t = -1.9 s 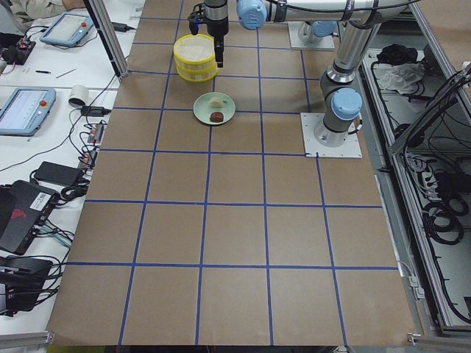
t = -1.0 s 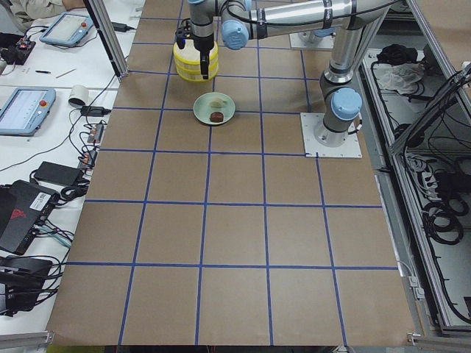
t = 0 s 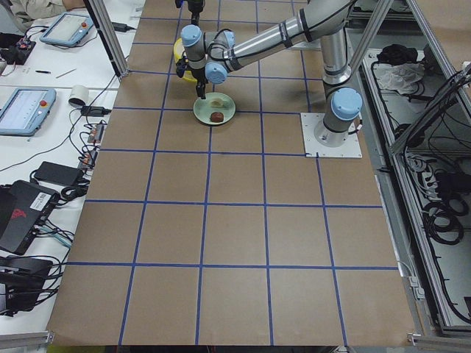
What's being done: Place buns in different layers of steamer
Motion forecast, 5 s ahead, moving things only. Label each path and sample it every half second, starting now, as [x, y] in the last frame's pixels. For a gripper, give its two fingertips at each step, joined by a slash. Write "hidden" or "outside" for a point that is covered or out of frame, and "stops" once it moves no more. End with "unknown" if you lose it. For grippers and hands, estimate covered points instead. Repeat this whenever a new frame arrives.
pale bun: [216, 102] [216, 102] [216, 102] [213, 98] [206, 86] [194, 64] [189, 59] [187, 62] [186, 63] hidden hidden
yellow steamer layer: [195, 52] [194, 51] [192, 50] [193, 37] [196, 21] [200, 7] [201, 2] [201, 2] [198, 8] [192, 19] [186, 31]
robot's left gripper: [204, 101]/[207, 88] [208, 107]/[211, 96] [212, 107]/[214, 96] [212, 104]/[213, 100] [200, 89]/[200, 87] [188, 63]/[188, 61] [186, 56]/[186, 55] [188, 61]/[188, 55] [185, 62]/[184, 45] [185, 73]/[187, 58] [191, 89]/[195, 76]
robot's right gripper: [194, 39]/[197, 30] [195, 44]/[198, 36] [196, 40]/[197, 39] [196, 32]/[197, 31] [198, 10]/[198, 9] outside outside outside outside outside [193, 22]/[193, 21]

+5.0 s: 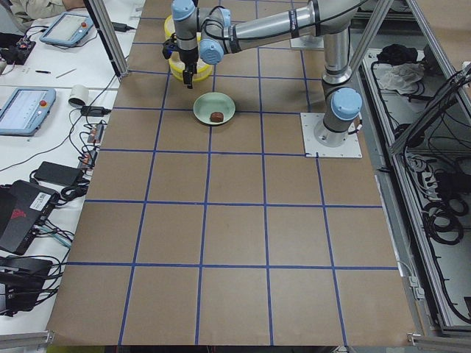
brown bun: [216, 117] [216, 117] [216, 117] [216, 117] [216, 115] [215, 112] [209, 101] [205, 94] [205, 92] [205, 89] [205, 87]
yellow steamer layer: [186, 30] [186, 41] [186, 50] [187, 51] stops
robot's left gripper: [191, 89]/[195, 75] [208, 105]/[211, 92] [216, 114]/[219, 101] [216, 119]/[219, 106] [217, 119]/[219, 109] [214, 114]/[215, 111] [208, 105]/[208, 102] [206, 94]/[206, 92] [206, 91]/[206, 89] stops
robot's right gripper: [193, 20]/[193, 19] [192, 37]/[193, 36] [193, 40]/[194, 39] stops

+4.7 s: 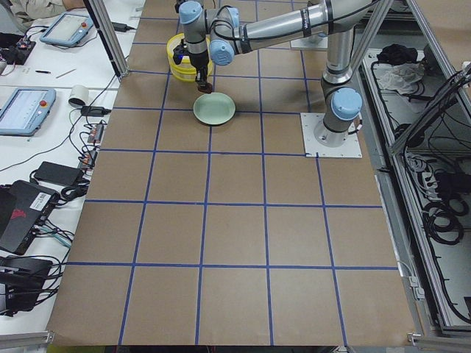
brown bun: [205, 88] [205, 86] [204, 85] [203, 82] [196, 66] [189, 50] [185, 46] [182, 49] [180, 49] [178, 48] [177, 47]
robot's left gripper: [205, 90]/[205, 88] [205, 90]/[205, 88] [205, 90]/[205, 89] [202, 85]/[203, 83] [190, 56]/[190, 54] [186, 44]/[186, 42] [186, 52]/[186, 46] [185, 53]/[184, 35] [185, 50]/[184, 31] [186, 56]/[186, 39] [198, 70]/[200, 56]
robot's right gripper: [197, 40]/[197, 39] [196, 41]/[197, 40] [196, 42]/[198, 39] [198, 22]/[203, 13] outside outside outside stops

